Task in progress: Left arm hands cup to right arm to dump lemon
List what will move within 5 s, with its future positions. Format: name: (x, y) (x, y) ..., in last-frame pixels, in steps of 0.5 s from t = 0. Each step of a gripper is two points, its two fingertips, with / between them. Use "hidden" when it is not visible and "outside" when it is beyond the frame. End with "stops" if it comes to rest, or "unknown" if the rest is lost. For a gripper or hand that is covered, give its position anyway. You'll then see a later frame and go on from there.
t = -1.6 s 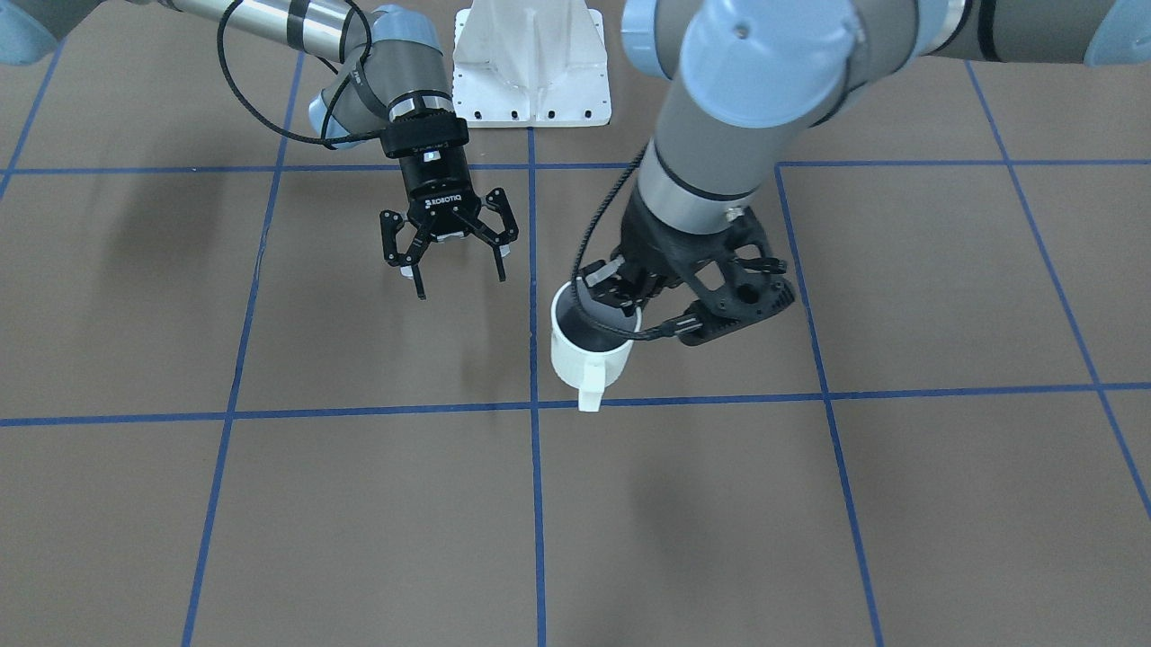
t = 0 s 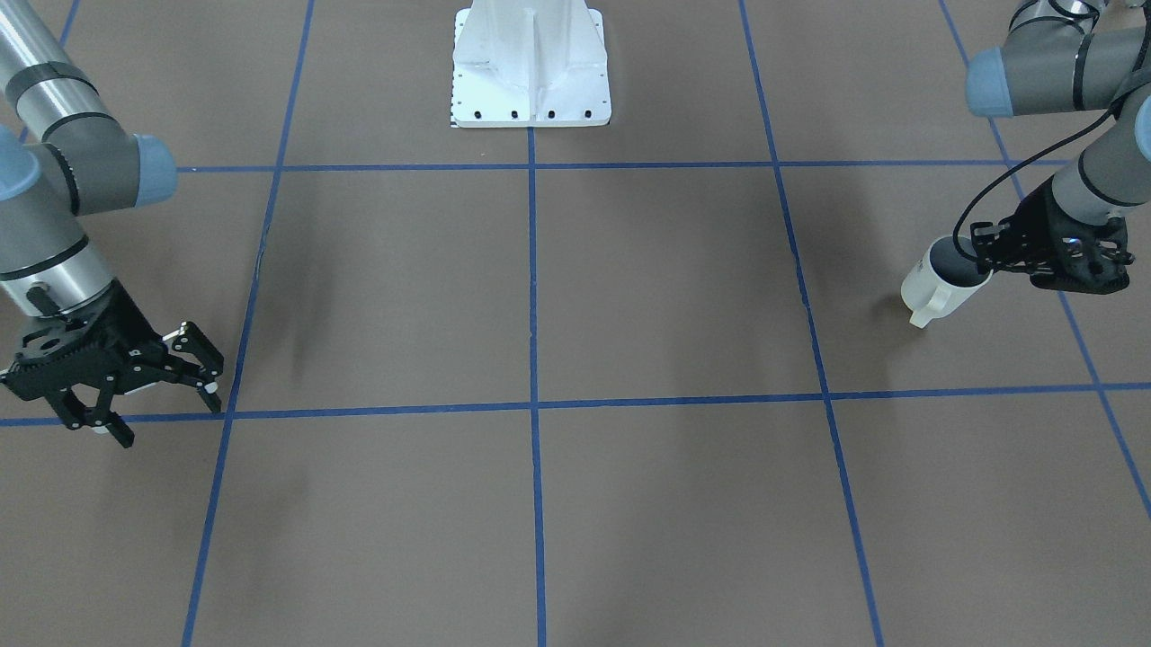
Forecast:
robot's left gripper: (981, 270)/(978, 270) (981, 264)/(978, 264) (979, 263)/(970, 262) (1028, 264)/(972, 260) (1140, 259)/(1067, 255) outside outside outside outside outside outside
robot's right gripper: (200, 419)/(118, 453) (76, 406)/outside (50, 387)/outside outside outside outside outside outside outside stops

